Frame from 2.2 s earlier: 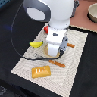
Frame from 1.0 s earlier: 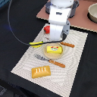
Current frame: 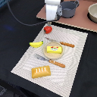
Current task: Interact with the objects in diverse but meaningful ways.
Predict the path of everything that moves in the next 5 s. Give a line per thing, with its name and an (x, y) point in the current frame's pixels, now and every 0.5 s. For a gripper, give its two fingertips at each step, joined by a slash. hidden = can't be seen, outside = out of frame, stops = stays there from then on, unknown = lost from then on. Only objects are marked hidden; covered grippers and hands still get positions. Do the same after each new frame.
gripper: (50, 23)/(51, 15) (53, 23)/(51, 15) (53, 25)/(50, 17) (53, 28)/(50, 19) (53, 30)/(49, 22) (53, 30)/(49, 23) (53, 27)/(52, 24) (58, 13)/(58, 13) (60, 6)/(60, 6) (61, 12)/(56, 8) (60, 17)/(54, 10)

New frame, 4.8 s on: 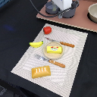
red toy strawberry: (47, 30) (47, 30) (47, 30) (47, 30) (47, 31) (49, 26) (52, 19) (56, 5) hidden hidden hidden
gripper: (61, 14)/(55, 9) (58, 22)/(53, 15) (55, 29)/(51, 21) (53, 33)/(49, 25) (52, 34)/(49, 28) (52, 33)/(50, 29) (57, 24)/(54, 20) (61, 6)/(58, 3) outside outside outside

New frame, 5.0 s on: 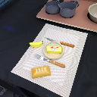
red toy strawberry: hidden hidden (51, 0) (52, 2) (54, 4) stops
gripper: outside outside outside outside outside outside outside (53, 9)/(49, 3) (47, 21)/(45, 13) (43, 32)/(43, 23) (40, 42)/(41, 32)

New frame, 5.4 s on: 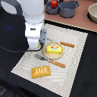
yellow toy banana: (36, 45) (36, 45) (36, 45) (36, 46) (38, 44) (43, 37) (49, 29) (54, 24) (59, 24) (62, 26) (62, 28)
gripper: (37, 46)/(39, 35) (35, 48)/(37, 37) (34, 50)/(36, 39) (34, 50)/(36, 43) (35, 46)/(35, 44) (38, 35)/(37, 33) (48, 27)/(48, 25) (55, 25)/(54, 23) (60, 25)/(59, 23) (63, 26)/(62, 24) (61, 30)/(60, 28)

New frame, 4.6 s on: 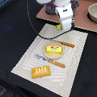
yellow toy banana: (62, 26) (62, 29) (61, 32) hidden hidden hidden (61, 32) stops
gripper: (63, 27)/(62, 25) (60, 31)/(59, 29) (65, 31)/(62, 23) (66, 28)/(64, 20) (60, 38)/(59, 28) (51, 49)/(51, 37) (41, 61)/(44, 48) (40, 72)/(43, 58) (39, 74)/(42, 60) (40, 76)/(40, 62) (40, 79)/(41, 64)

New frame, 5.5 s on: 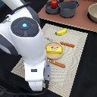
toy bread loaf: hidden hidden hidden hidden hidden (28, 32) (28, 34) (26, 35) (24, 35) (24, 37) (25, 39)
gripper: (41, 79)/(41, 66) (41, 77)/(41, 68) (34, 73)/(35, 64) (28, 61)/(29, 53) (27, 46)/(27, 39) (29, 35)/(29, 29) (29, 36)/(28, 30) (26, 37)/(26, 32) (24, 37)/(24, 32) (24, 40)/(24, 31) (26, 37)/(26, 28)

